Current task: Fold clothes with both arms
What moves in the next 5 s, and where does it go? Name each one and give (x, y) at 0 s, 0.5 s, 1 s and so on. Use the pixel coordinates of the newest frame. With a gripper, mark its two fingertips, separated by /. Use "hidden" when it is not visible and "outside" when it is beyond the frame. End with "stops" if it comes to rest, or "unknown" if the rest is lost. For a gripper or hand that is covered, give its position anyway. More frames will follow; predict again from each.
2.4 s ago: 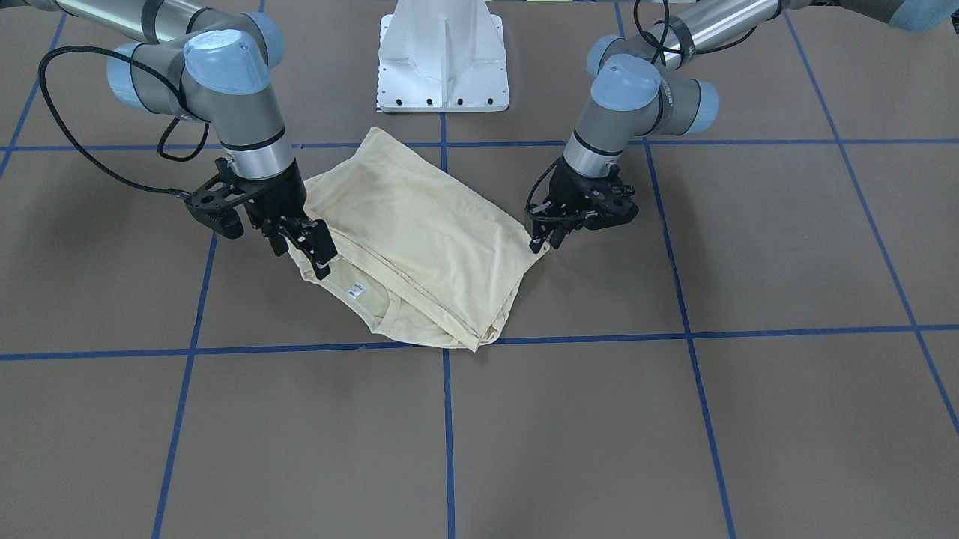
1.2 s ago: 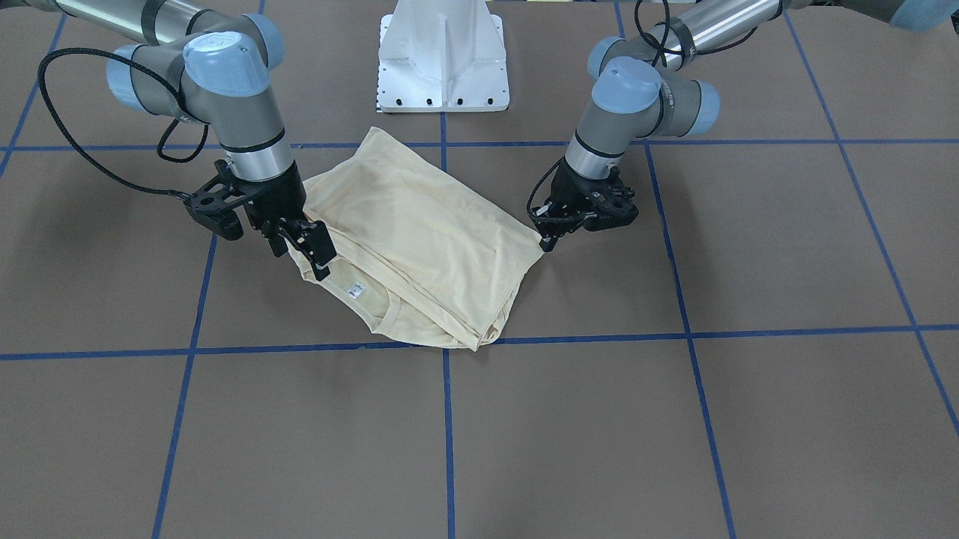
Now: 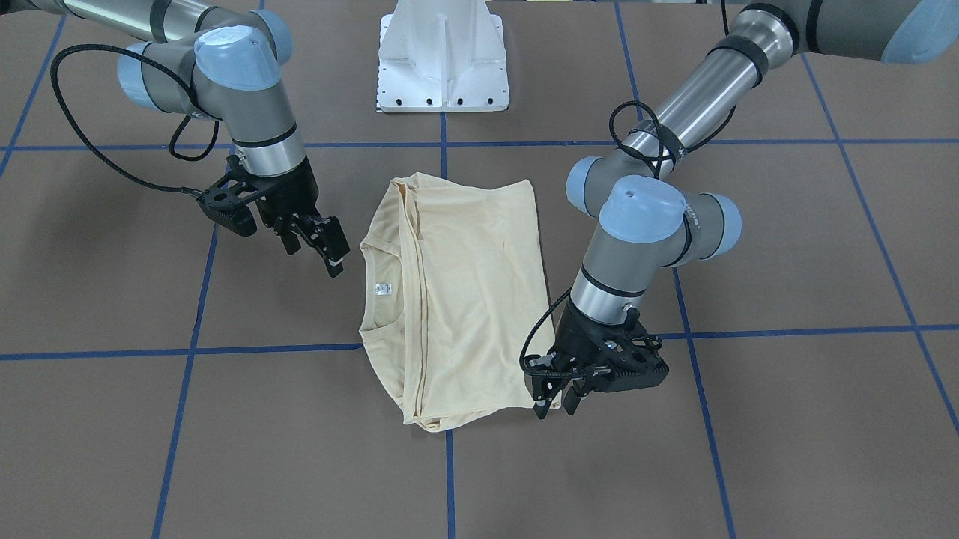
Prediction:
robot's left gripper: (563, 413)/(546, 415) (613, 358)/(585, 359) (634, 343)/(606, 343) (633, 341)/(605, 341) (630, 340)/(603, 340) (630, 340)/(602, 340) (630, 339)/(602, 339) (630, 338)/(602, 338) (628, 337)/(600, 337) (591, 288)/(569, 291) (542, 216)/(527, 221)
robot's right gripper: (335, 275)/(296, 254) (392, 249)/(351, 233) (424, 214)/(381, 203) (429, 203)/(389, 190) (424, 203)/(389, 186) (421, 199)/(388, 181) (419, 198)/(390, 181) (410, 197)/(400, 191) (405, 192)/(404, 192) (398, 182)/(397, 182) (399, 176)/(398, 175)

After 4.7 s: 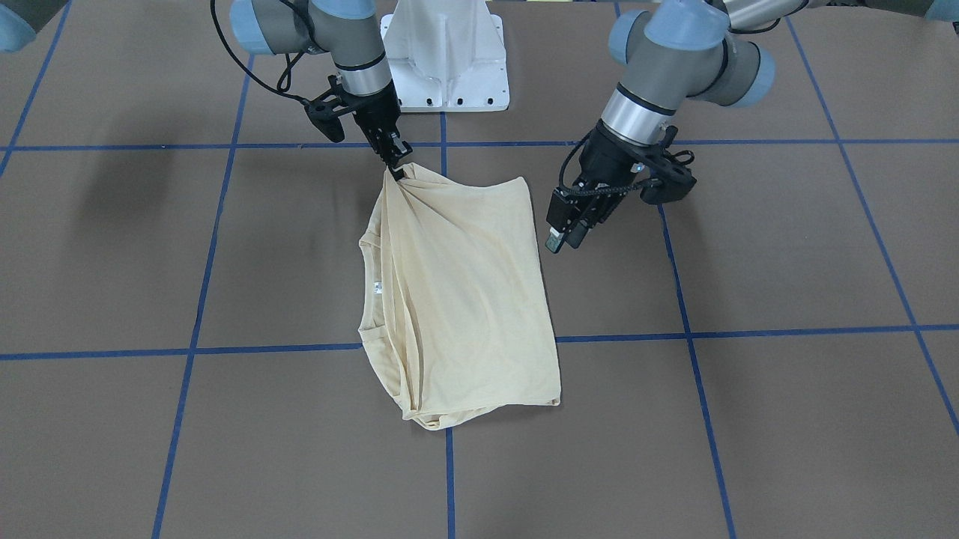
cream T-shirt: (458, 296) (458, 295) (457, 293) (457, 292) (457, 292) (457, 292) (453, 273) (450, 257) (455, 277) (459, 297) (460, 308)
robot's left gripper: (568, 246)/(549, 251) (541, 204)/(525, 209) (532, 184)/(517, 190) (526, 178)/(510, 185) (521, 178)/(508, 183) (514, 180)/(513, 181) (499, 148)/(499, 148) (502, 129)/(502, 129) (527, 193)/(527, 194) (547, 274)/(547, 274) (553, 330)/(553, 330)
robot's right gripper: (398, 179)/(397, 178) (396, 176)/(395, 175) (395, 176)/(394, 175) (396, 175)/(395, 174) (396, 175)/(395, 174) (396, 174)/(395, 173) (388, 161)/(388, 160) (386, 158)/(385, 157) (375, 227)/(375, 226) (392, 301)/(392, 300) (399, 360)/(399, 359)

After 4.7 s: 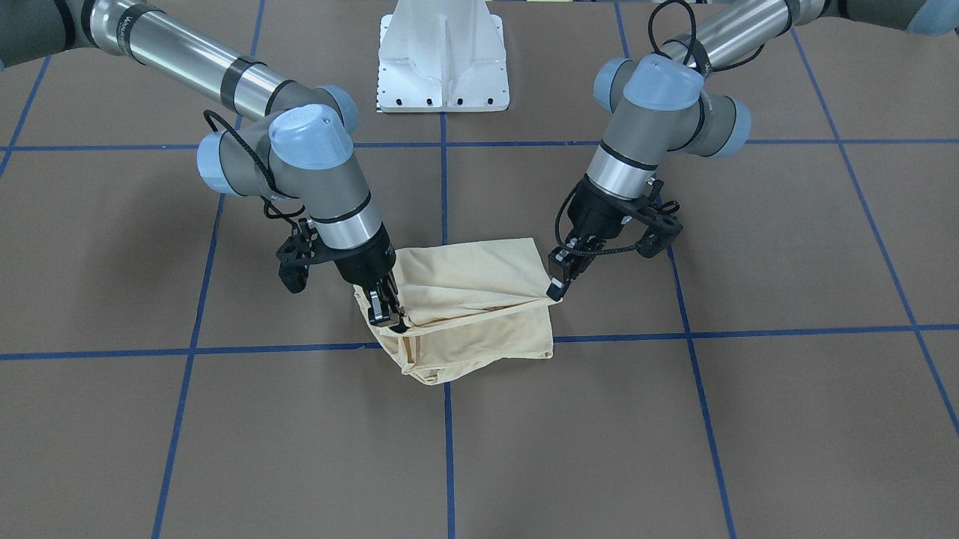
robot's left gripper: (553, 300)/(553, 300) (558, 351)/(557, 352) (612, 378)/(589, 391) (694, 381)/(648, 389) (859, 362)/(796, 347) outside/(957, 285) outside outside outside outside outside
robot's right gripper: (399, 331)/(398, 330) (399, 378)/(399, 375) (351, 462)/(349, 413) (213, 494)/(193, 442) outside outside outside outside outside outside outside

